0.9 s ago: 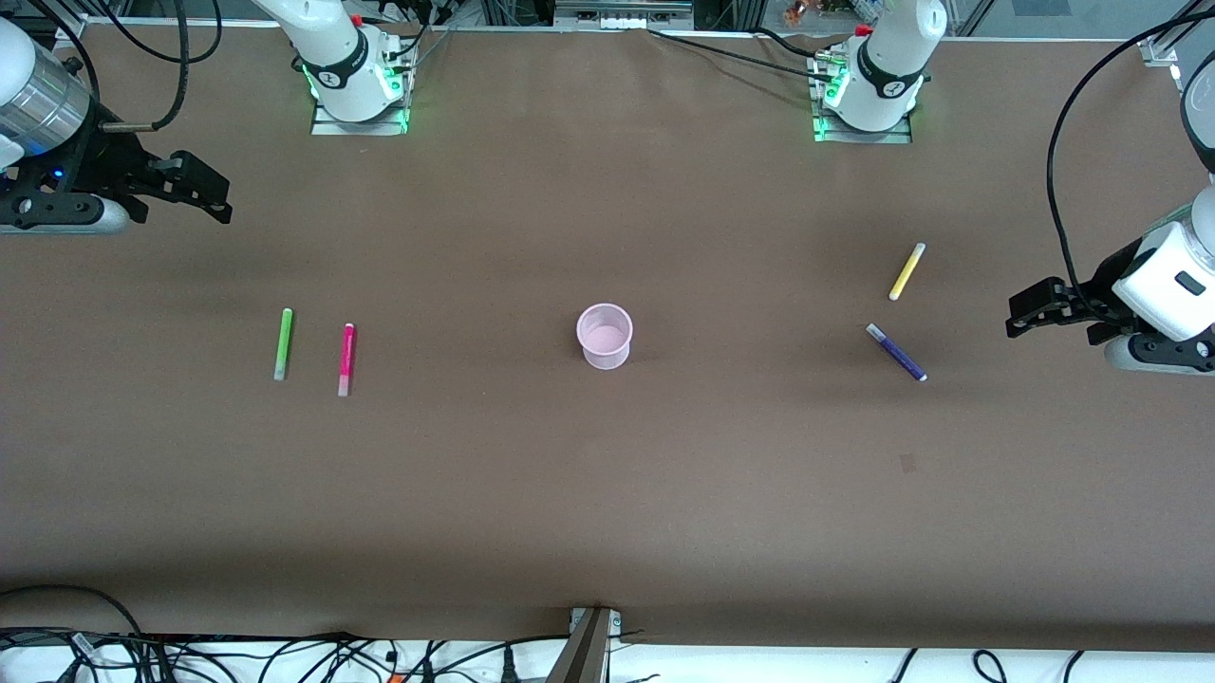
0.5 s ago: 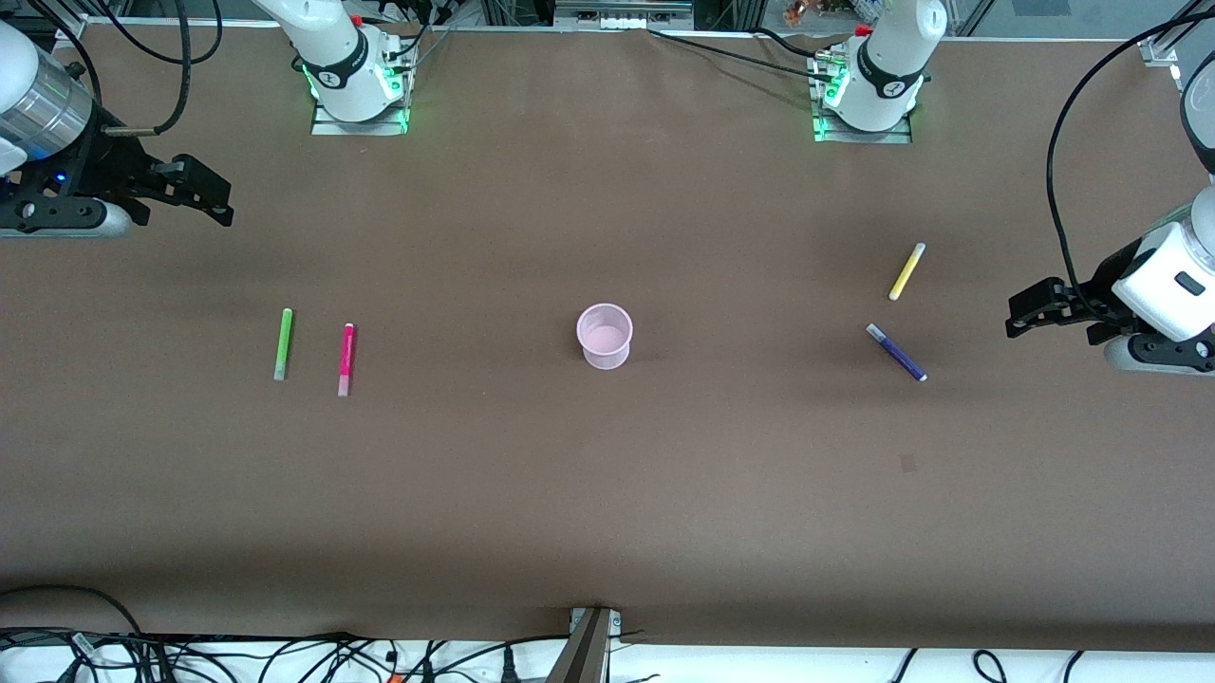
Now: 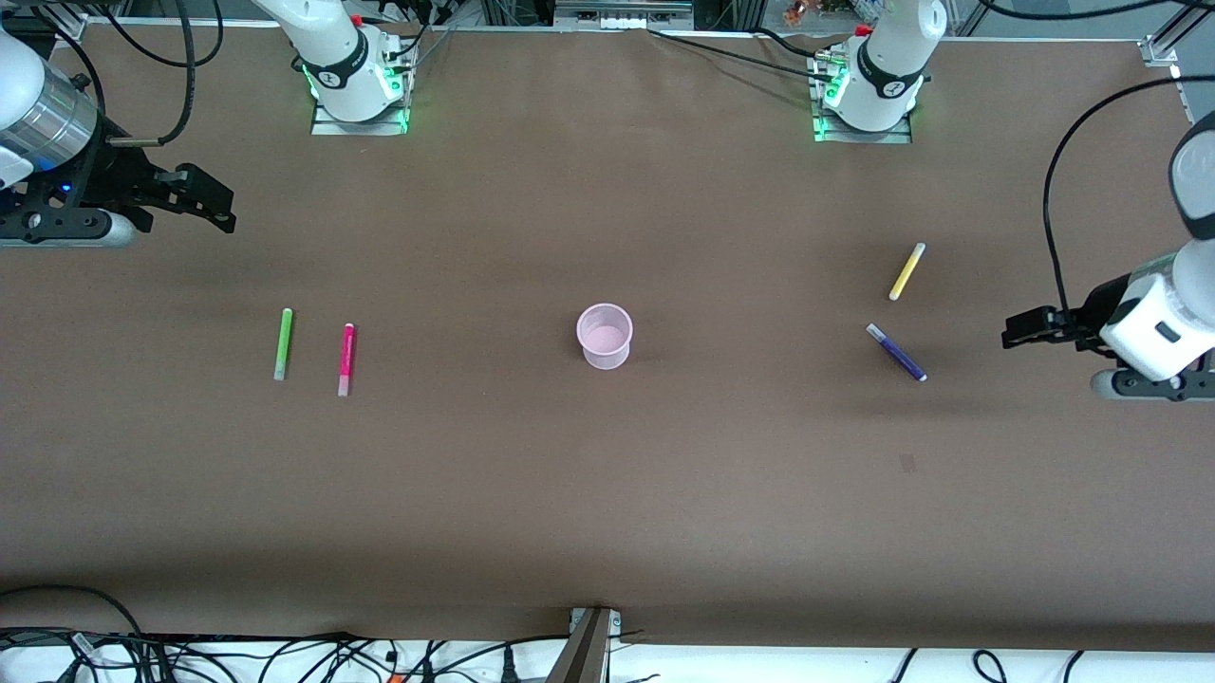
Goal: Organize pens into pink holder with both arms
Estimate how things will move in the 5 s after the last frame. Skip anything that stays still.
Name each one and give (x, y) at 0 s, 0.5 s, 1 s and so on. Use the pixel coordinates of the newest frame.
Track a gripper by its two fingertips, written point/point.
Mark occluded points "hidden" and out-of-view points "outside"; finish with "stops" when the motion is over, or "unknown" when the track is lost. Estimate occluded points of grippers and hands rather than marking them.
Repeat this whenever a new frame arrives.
purple pen: (896, 353) (896, 353) (896, 353) (896, 353) (895, 353) (881, 351) (834, 345) (751, 326) (661, 326) (618, 328) (609, 333)
robot's left gripper: (1005, 342)/(1072, 343) (946, 375)/(995, 356) (914, 373)/(953, 345) (897, 385)/(934, 358) (894, 383)/(923, 361) (906, 380)/(913, 375) (896, 383)/(904, 377) (771, 356)/(779, 348) (677, 341)/(684, 333) (633, 346)/(640, 339) (629, 348)/(637, 341)
robot's right gripper: (153, 226)/(229, 227) (153, 226)/(229, 227) (178, 256)/(249, 256) (172, 270)/(245, 269) (169, 273)/(244, 271) (203, 275)/(274, 271) (273, 292)/(330, 290) (318, 330)/(367, 329) (308, 339)/(353, 339) (315, 339)/(356, 339) (320, 338)/(360, 339)

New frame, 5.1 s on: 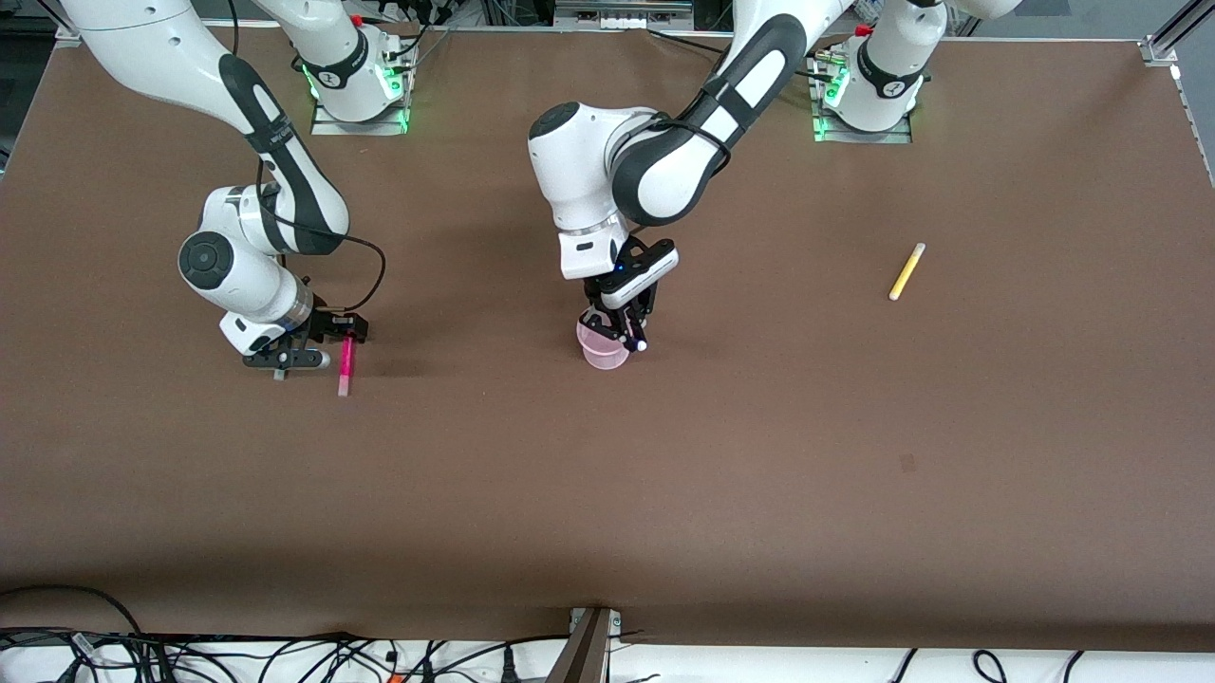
pink pen: (346, 359) (343, 359) (341, 360) (366, 351) (411, 334) (501, 307) (603, 285) (624, 294) (621, 307) (618, 313) (615, 317)
robot's left gripper: (628, 348)/(636, 341) (626, 354)/(642, 341) (620, 367)/(658, 336) (713, 372)/(764, 336) (867, 337)/(934, 319) (958, 309)/(1025, 311) (987, 319)/(1054, 323) (969, 317)/(1037, 323) stops
robot's right gripper: (322, 338)/(360, 339) (330, 338)/(358, 338) (335, 339)/(353, 339) (341, 338)/(350, 338) (378, 317)/(387, 319) (529, 273)/(536, 280) (631, 256)/(636, 264) (643, 272)/(648, 280) (637, 286)/(642, 294) (619, 292)/(636, 314) (557, 303)/(596, 336)

